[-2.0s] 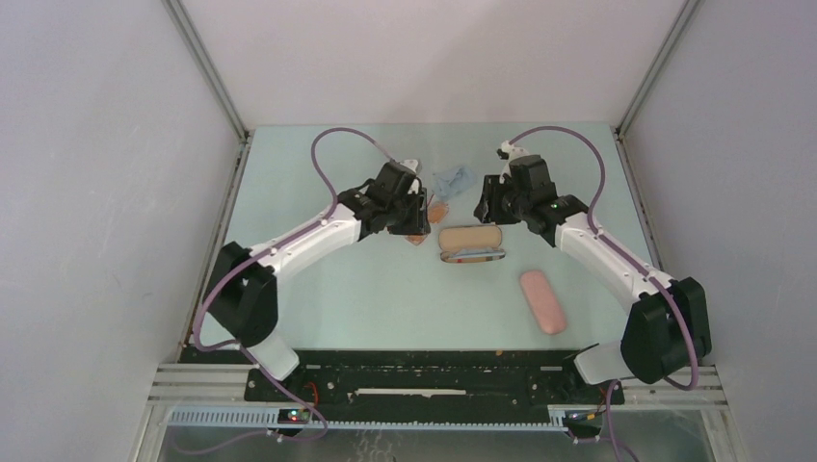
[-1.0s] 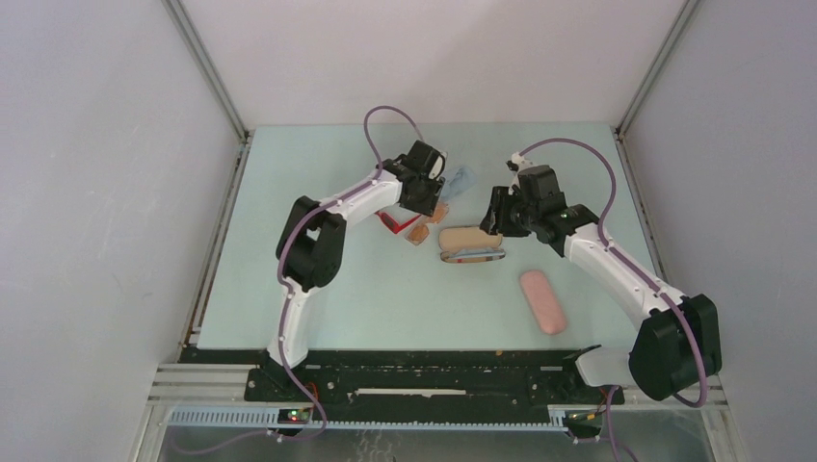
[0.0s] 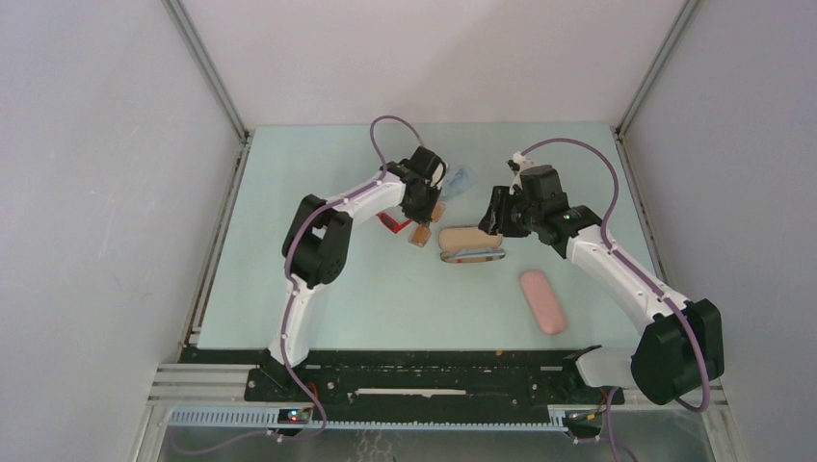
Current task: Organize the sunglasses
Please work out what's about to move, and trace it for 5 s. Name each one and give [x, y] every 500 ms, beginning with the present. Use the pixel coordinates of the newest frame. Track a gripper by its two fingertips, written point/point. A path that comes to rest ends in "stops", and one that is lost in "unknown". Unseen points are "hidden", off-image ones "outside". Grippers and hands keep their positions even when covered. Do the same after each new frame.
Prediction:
pink-tinted sunglasses: [428, 223] [433, 215] [437, 208] [441, 206] [443, 201] [437, 203] [435, 209] [433, 247] [430, 285] stops
robot's left gripper: [423, 223]/[427, 224] [416, 216]/[420, 216] [433, 211]/[435, 211] [439, 209]/[440, 208] [441, 203]/[442, 202] [440, 205]/[442, 202] [430, 217]/[437, 212] [429, 221]/[436, 216] [399, 222]/[411, 217] [389, 277]/[405, 272] [395, 279]/[412, 275]
robot's right gripper: [481, 225]/[496, 226] [465, 224]/[479, 227] [451, 211]/[457, 216] [443, 202]/[446, 207] [440, 199]/[439, 202] [440, 199]/[439, 201] [440, 200]/[440, 200] [437, 204]/[437, 204] [439, 224]/[442, 225] [440, 276]/[452, 275] [439, 275]/[464, 283]

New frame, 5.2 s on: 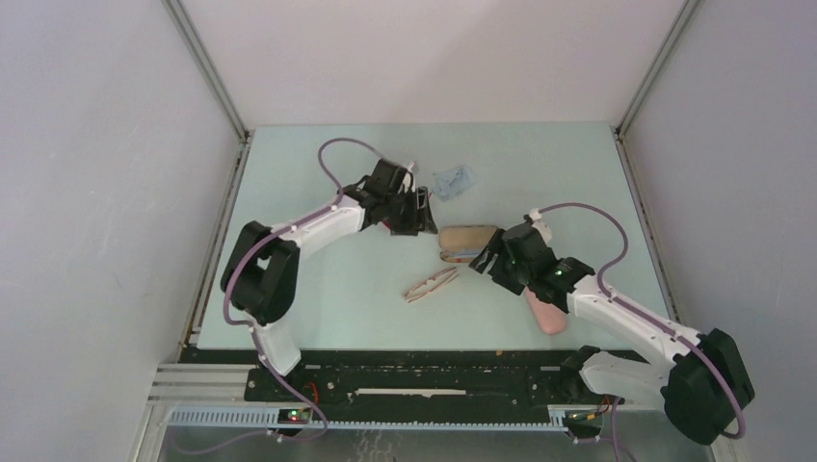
plaid glasses case with tan lining: [471, 244] [471, 244] [471, 244] [471, 244] [471, 244] [471, 243] [468, 241] [453, 236] [420, 228] [398, 224] [386, 226]
robot's left gripper: [419, 233]/[436, 231] [433, 219]/[448, 226] [441, 226]/[452, 234] [447, 230]/[451, 233] [445, 236]/[452, 240] [449, 236]/[452, 238] [443, 242]/[444, 243] [422, 240]/[424, 241] [390, 226]/[392, 227] [362, 239]/[364, 239] [355, 243]/[357, 243]
robot's right gripper: [472, 265]/[494, 278] [491, 265]/[512, 280] [494, 267]/[515, 282] [495, 267]/[516, 282] [493, 268]/[513, 283] [492, 268]/[513, 283] [491, 268]/[511, 283] [483, 268]/[503, 282] [447, 290]/[467, 310] [427, 282]/[445, 304] [427, 285]/[436, 299]

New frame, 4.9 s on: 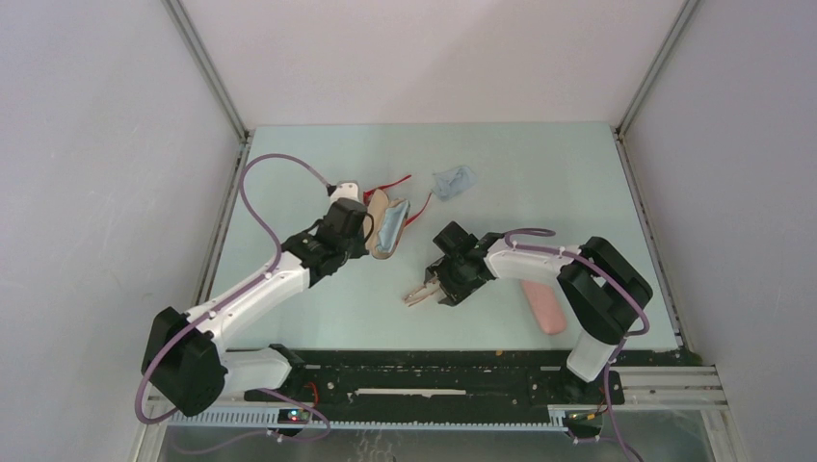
pink-tinted sunglasses: [430, 288] [429, 287] [443, 275] [465, 260] [436, 261] [425, 255] stops
plaid glasses case with tan lining: [387, 225] [386, 228] [395, 237] [409, 248] [412, 256] stops
robot's left gripper: [356, 241]/[358, 240] [355, 245]/[357, 245] [364, 253]/[366, 253] [385, 266]/[387, 266] [385, 268]/[387, 268] [390, 266]/[392, 266] stops
robot's right gripper: [427, 283]/[440, 301] [428, 286]/[431, 290] [447, 281]/[452, 284] [470, 255]/[476, 258] [429, 259]/[435, 262] [416, 253]/[423, 256] stops

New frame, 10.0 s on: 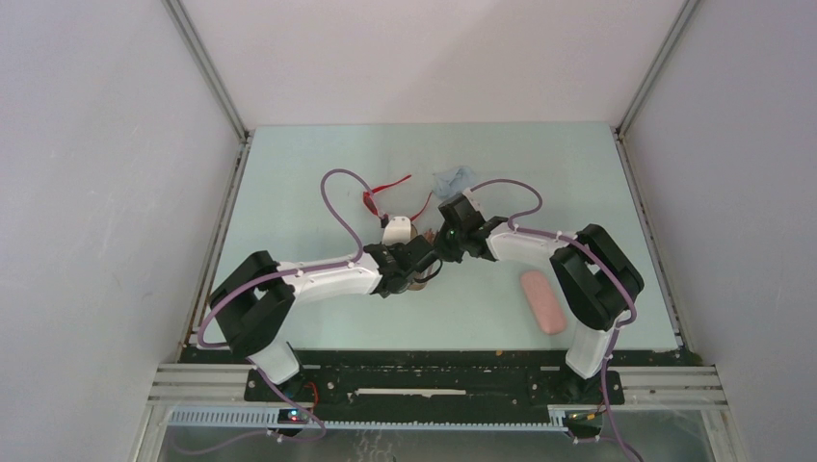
robot's left gripper: [390, 272]/[391, 272] [390, 272]/[391, 272] [390, 272]/[391, 272] [389, 272]/[391, 272] [391, 272]/[392, 272] [398, 272]/[403, 272] [399, 272]/[409, 273] [400, 269]/[410, 270] [397, 258]/[408, 258] [390, 244]/[399, 243] [400, 247]/[405, 245]
robot's right gripper: [429, 254]/[429, 254] [428, 257]/[428, 257] [427, 256]/[429, 257] [433, 256]/[436, 257] [446, 254]/[452, 257] [433, 253]/[439, 259] [437, 259]/[443, 265] [434, 256]/[437, 260] stops

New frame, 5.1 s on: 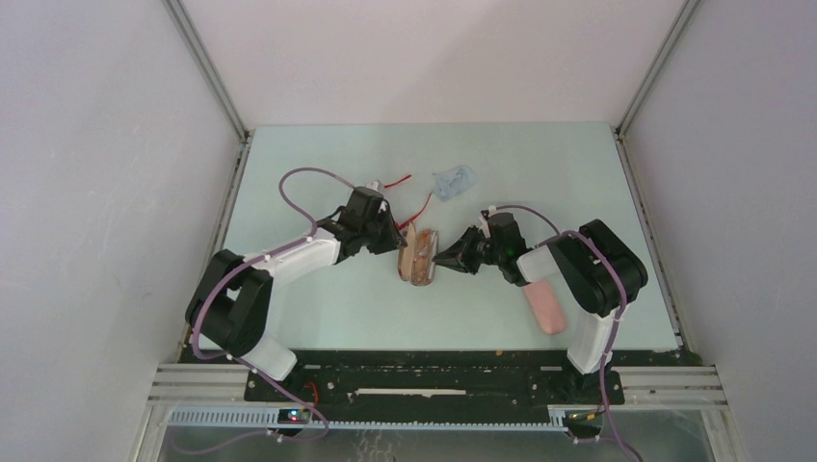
robot's left gripper: [402, 245]/[406, 244] [409, 245]/[412, 243] [438, 266]/[438, 266] [431, 263]/[431, 263] [407, 263]/[427, 261] [415, 231]/[449, 234] [417, 240]/[449, 245] [421, 243]/[442, 247] [421, 240]/[452, 246] [406, 226]/[442, 228] [355, 256]/[388, 250]
robot's right gripper: [434, 259]/[434, 260] [436, 259]/[436, 260] [433, 269]/[433, 269] [434, 261]/[437, 264] [450, 251]/[458, 258] [480, 246]/[489, 254] [488, 244]/[496, 252] [488, 246]/[496, 253] [488, 249]/[497, 256] [469, 258]/[488, 272] [421, 256]/[446, 268]

